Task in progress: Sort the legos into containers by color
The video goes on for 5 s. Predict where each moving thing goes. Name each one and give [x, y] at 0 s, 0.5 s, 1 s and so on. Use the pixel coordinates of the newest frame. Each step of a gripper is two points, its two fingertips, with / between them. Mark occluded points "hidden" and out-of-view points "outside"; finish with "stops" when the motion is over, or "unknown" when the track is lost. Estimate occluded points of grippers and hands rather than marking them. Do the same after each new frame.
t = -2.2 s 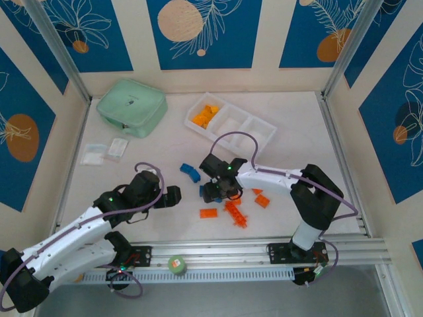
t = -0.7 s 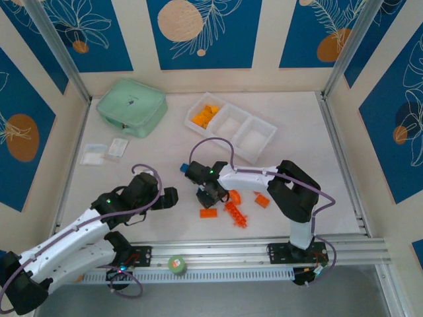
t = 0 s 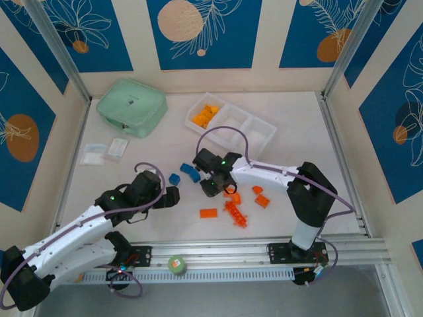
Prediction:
blue lego brick: hidden [223, 168] [223, 168] [223, 168] [223, 168] [223, 168] [223, 168] hidden hidden [227, 135] hidden
robot's left gripper: [152, 197]/[175, 194] [159, 180]/[183, 178] [162, 169]/[185, 166] [164, 167]/[186, 164] [162, 182]/[183, 180] [167, 187]/[187, 185] [166, 187]/[187, 184] [170, 180]/[191, 178] [176, 169]/[198, 167] [175, 166]/[197, 164] [165, 178]/[187, 176]
robot's right gripper: [211, 190]/[216, 186] [213, 143]/[219, 141] [222, 126]/[228, 125] [221, 131]/[234, 128] [217, 162]/[233, 158] [217, 167]/[230, 164] [220, 167]/[226, 165] [216, 136]/[222, 135] [224, 123]/[231, 122] [219, 126]/[231, 124] [206, 153]/[220, 150]

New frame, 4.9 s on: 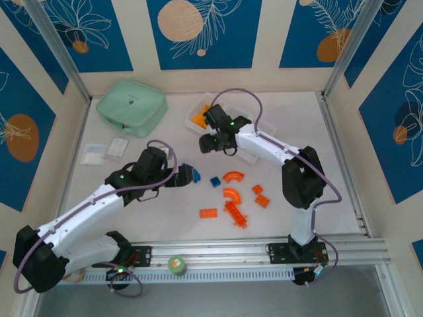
blue lego brick: [215, 182] [215, 182] [215, 182] [214, 181] hidden hidden [228, 124] hidden hidden [223, 129] [223, 129]
robot's left gripper: [167, 175]/[189, 173] [160, 184]/[182, 181] [159, 186]/[181, 182] [159, 187]/[181, 183] [159, 186]/[181, 183] [167, 178]/[189, 176] [173, 170]/[195, 166] [172, 166]/[193, 162] [160, 175]/[181, 171] [148, 187]/[169, 182] [146, 188]/[168, 182]
robot's right gripper: [207, 147]/[221, 143] [206, 170]/[220, 165] [208, 183]/[219, 179] [210, 181]/[216, 179] [213, 167]/[219, 165] [220, 132]/[226, 131] [225, 116]/[230, 116] [224, 122]/[236, 120] [207, 148]/[221, 143] [191, 175]/[206, 168] [191, 180]/[203, 173]

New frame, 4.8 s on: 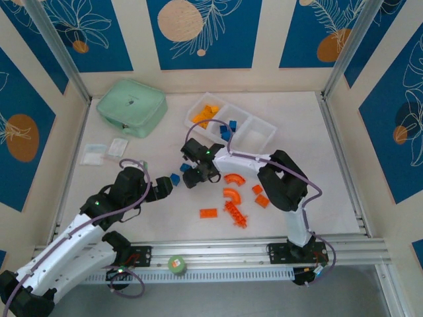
robot's left gripper: [146, 188]/[168, 182] [146, 188]/[168, 182] [147, 187]/[169, 181] [157, 177]/[179, 173] [161, 171]/[183, 167] [158, 171]/[180, 166] [148, 184]/[169, 179] [143, 188]/[165, 182] [143, 188]/[164, 182] [143, 188]/[165, 182] [152, 184]/[174, 178]
robot's right gripper: [192, 182]/[205, 174] [192, 177]/[199, 173] [195, 166]/[200, 163] [221, 128]/[227, 127] [217, 123]/[228, 121] [206, 139]/[219, 135] [191, 169]/[205, 162] [187, 176]/[200, 169] [186, 170]/[194, 165] [188, 168]/[194, 165] [211, 138]/[217, 137]

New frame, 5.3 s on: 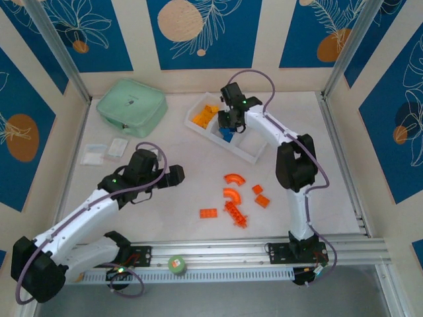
blue lego brick: hidden [174, 180] [174, 180] [174, 180] [174, 180] [174, 180] [174, 180] hidden hidden [223, 126] [223, 126]
robot's left gripper: [159, 177]/[180, 173] [163, 171]/[184, 167] [159, 171]/[180, 166] [147, 184]/[168, 179] [140, 188]/[162, 182] [139, 189]/[161, 183] [140, 190]/[162, 183] [150, 181]/[171, 176] [161, 172]/[182, 167] [164, 168]/[185, 163] [160, 173]/[181, 169]
robot's right gripper: [224, 124]/[230, 123] [226, 120]/[237, 119] [212, 137]/[225, 134] [186, 166]/[201, 158] [171, 179]/[186, 170] [169, 180]/[178, 174] [174, 178]/[179, 174] [199, 138]/[205, 136] [227, 118]/[233, 117] [226, 119]/[241, 117] [216, 143]/[233, 139]

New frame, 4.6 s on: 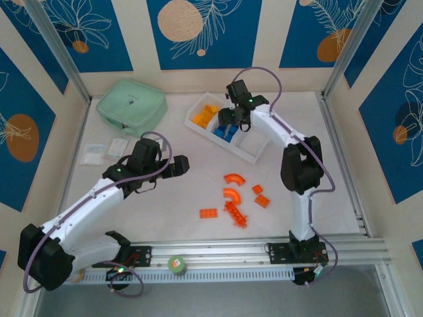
curved orange lego piece: [235, 179] [235, 179] hidden [235, 179] [235, 179] [234, 177] [234, 173] [240, 162] [250, 146] [254, 139] [254, 139]
robot's left gripper: [164, 167]/[185, 163] [159, 176]/[179, 172] [158, 188]/[178, 183] [159, 192]/[178, 187] [160, 191]/[179, 186] [161, 189]/[180, 184] [162, 188]/[181, 183] [171, 178]/[189, 173] [181, 168]/[199, 163] [185, 165]/[203, 161] [178, 181]/[197, 179]
robot's right gripper: [224, 121]/[239, 119] [217, 148]/[234, 143] [215, 178]/[231, 172] [231, 186]/[248, 182] [236, 182]/[252, 178] [236, 182]/[247, 179] [237, 181]/[243, 179] [243, 151]/[249, 150] [252, 136]/[261, 135] [245, 131]/[259, 131] [232, 178]/[248, 174]

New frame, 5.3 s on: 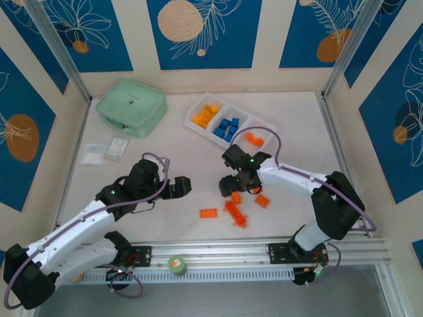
curved orange lego piece: [233, 195] [233, 195] [233, 195] [235, 193] [238, 192] [245, 174] [258, 133] [258, 134] hidden hidden hidden
robot's left gripper: [170, 187]/[190, 185] [167, 191]/[188, 189] [168, 192]/[188, 190] [169, 191]/[190, 189] [170, 189]/[191, 187] [173, 183]/[194, 181] [184, 170]/[205, 169] [188, 167]/[208, 166] [183, 173]/[203, 173] [187, 187]/[206, 187] [193, 187]/[212, 188]
robot's right gripper: [228, 191]/[246, 185] [224, 195]/[242, 188] [225, 195]/[243, 189] [231, 190]/[244, 186] [232, 189]/[241, 186] [237, 174]/[246, 172] [254, 128]/[262, 129] [249, 125]/[263, 125] [239, 150]/[255, 149] [249, 181]/[268, 184] [248, 187]/[266, 189]

